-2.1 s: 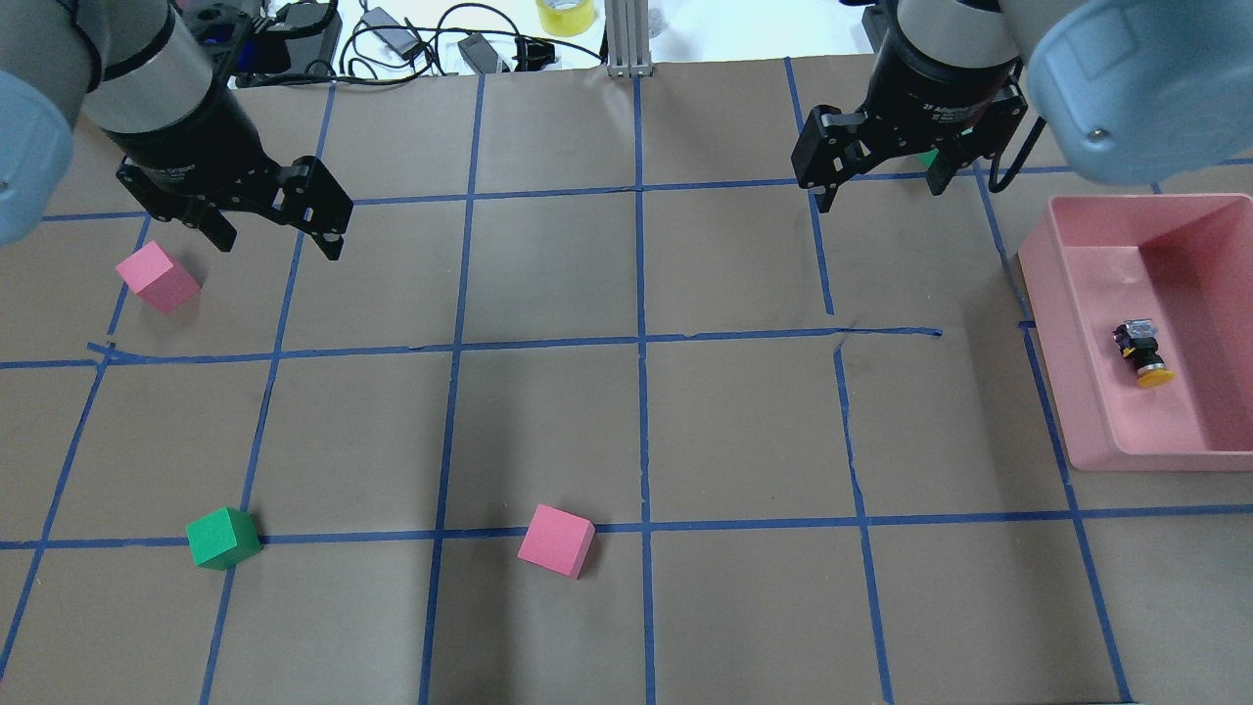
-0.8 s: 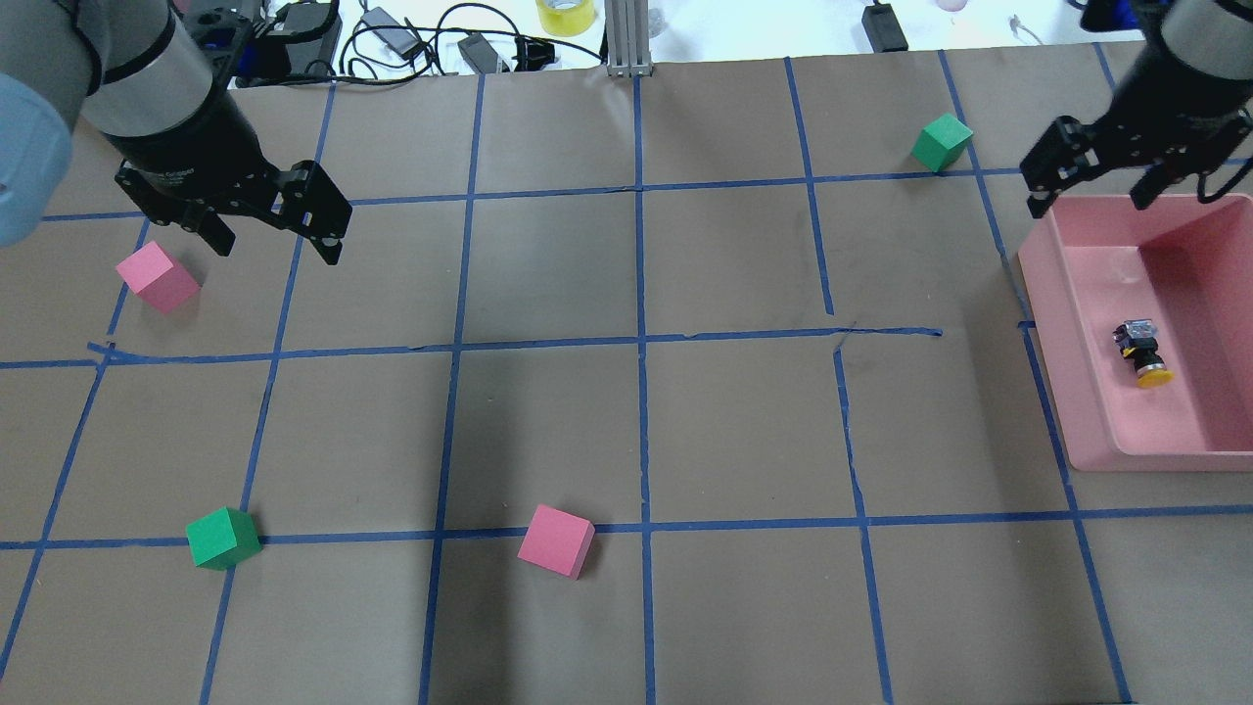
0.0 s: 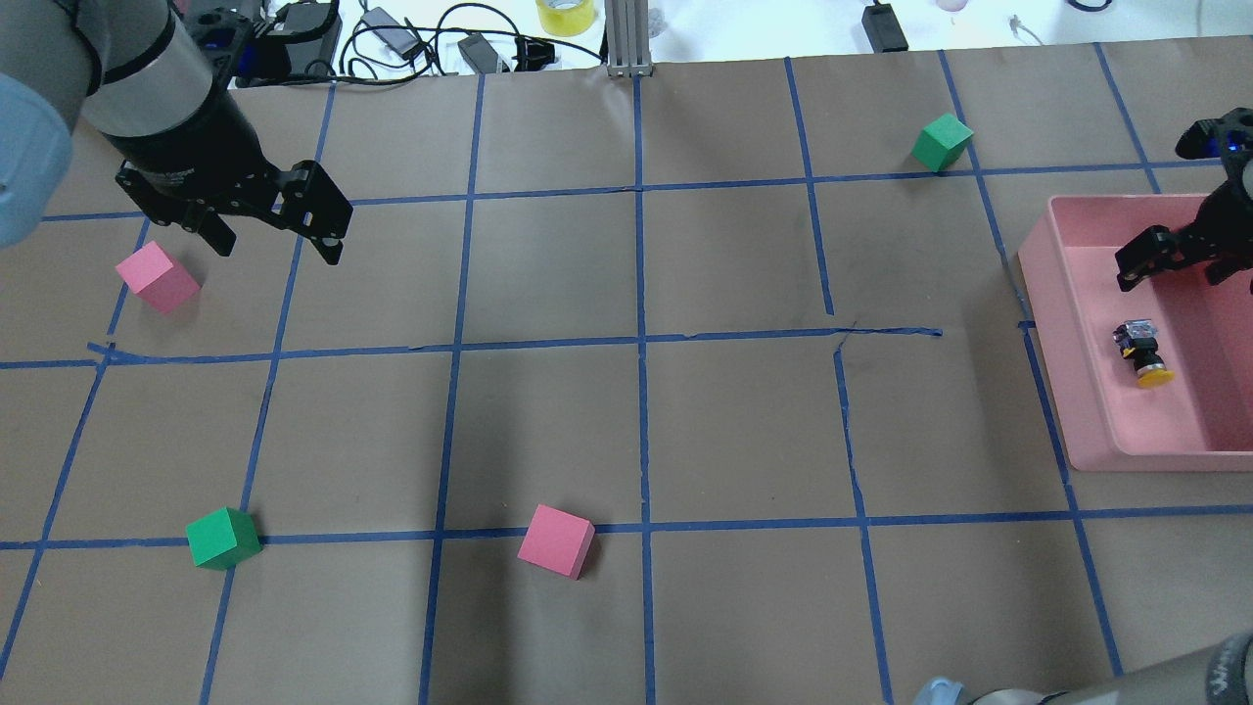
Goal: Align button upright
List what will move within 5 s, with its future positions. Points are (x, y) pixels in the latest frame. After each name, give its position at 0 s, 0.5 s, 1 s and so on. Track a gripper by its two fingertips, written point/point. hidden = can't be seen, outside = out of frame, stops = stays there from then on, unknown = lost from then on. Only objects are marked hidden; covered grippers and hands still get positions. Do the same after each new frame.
robot's right gripper: (1126, 282)/(1208, 276) (1116, 295)/(1193, 288) (1111, 298)/(1187, 291) (1095, 314)/(1169, 308) (1080, 332)/(1151, 326) (1081, 335)/(1152, 330) stops

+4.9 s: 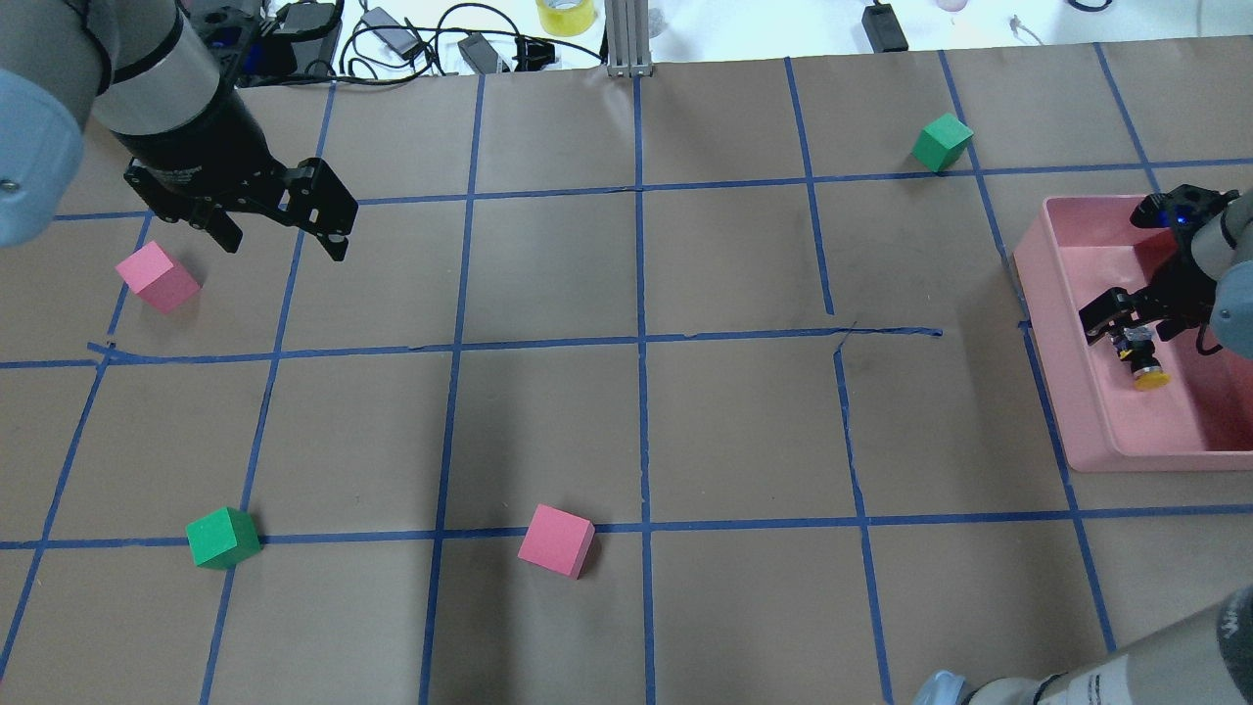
yellow-capped black push button: (1139, 354) (1139, 354) (1139, 354) (1139, 354) (1139, 354) (1139, 355) (1138, 356) (1148, 343) (1159, 330) (1169, 303) (1013, 253)
robot's right gripper: (1088, 337)/(1160, 333) (1094, 331)/(1167, 326) (1100, 330)/(1173, 326) (1099, 332)/(1172, 328) (1093, 335)/(1165, 332) (1090, 339)/(1161, 335) (1090, 341)/(1151, 338) (1104, 341)/(1135, 339) (1116, 326)/(1148, 325) (1126, 270)/(1160, 268) (947, 214)/(983, 211)

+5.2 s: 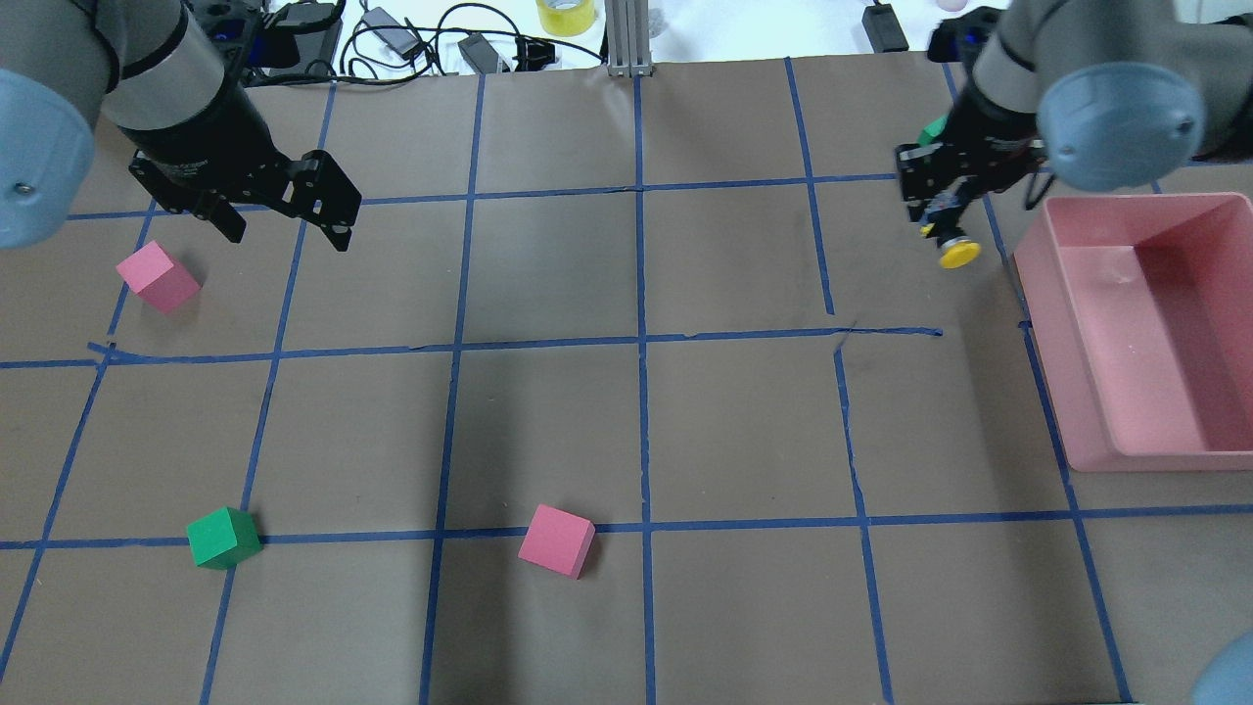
yellow-capped black push button: (948, 233) (687, 293) (638, 331) (625, 356) (629, 369) stops
robot's left gripper: (243, 235)/(341, 242) (243, 234)/(341, 242) (243, 234)/(342, 242) (246, 234)/(344, 242) (244, 232)/(342, 241) (242, 222)/(340, 230) (238, 201)/(337, 209) (286, 221)/(375, 227) (408, 265)/(490, 263) (496, 320)/(574, 315) (564, 357)/(639, 348)
robot's right gripper: (833, 223)/(868, 221) (655, 278)/(688, 278) (606, 317)/(637, 319) (613, 344)/(643, 347) (613, 350)/(643, 352) (597, 330)/(657, 335) (691, 262)/(769, 261) (826, 228)/(925, 216) (828, 219)/(935, 203) (831, 227)/(938, 211) (836, 229)/(942, 213)

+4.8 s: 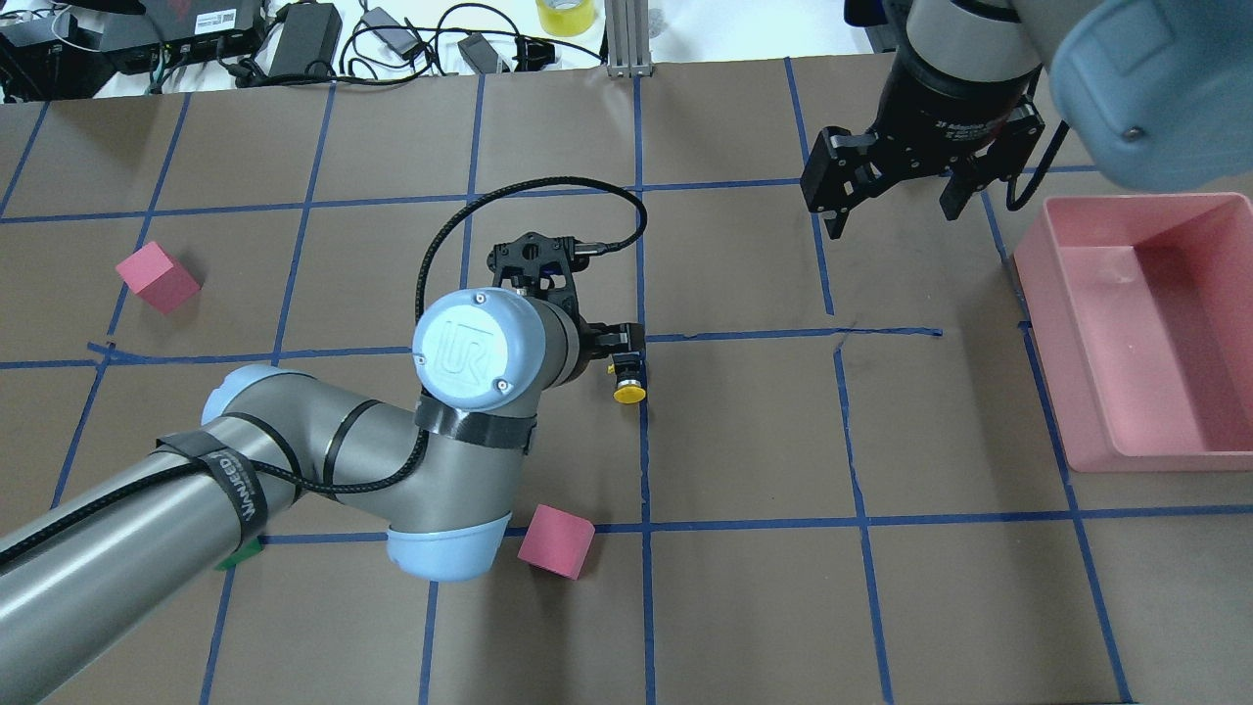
yellow-capped black push button: (629, 370) (629, 370) hidden hidden hidden (643, 346) (633, 331) (644, 326) (640, 345) (640, 348) (621, 351)
robot's left gripper: (539, 345)/(616, 337) (587, 378)/(658, 369) (600, 398)/(665, 389) (617, 391)/(658, 385) (631, 367)/(662, 363) (635, 362)/(665, 352) (630, 351)/(653, 328) (646, 338)/(660, 310) (645, 360)/(657, 330) (645, 363)/(656, 333) (630, 371)/(651, 312)

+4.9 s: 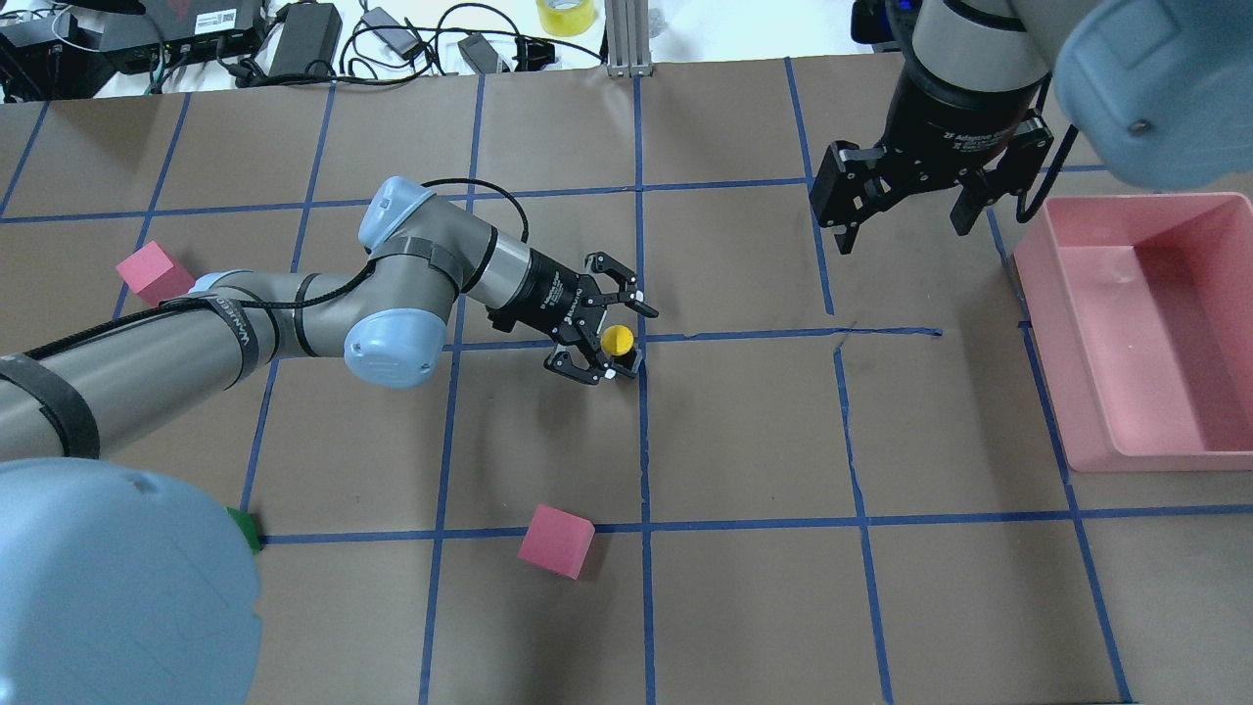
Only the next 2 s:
robot's left gripper: (635, 370)/(653, 320) (578, 326)/(604, 259) (429, 272)/(487, 221) (250, 190)/(343, 177) (235, 182)/(336, 177)

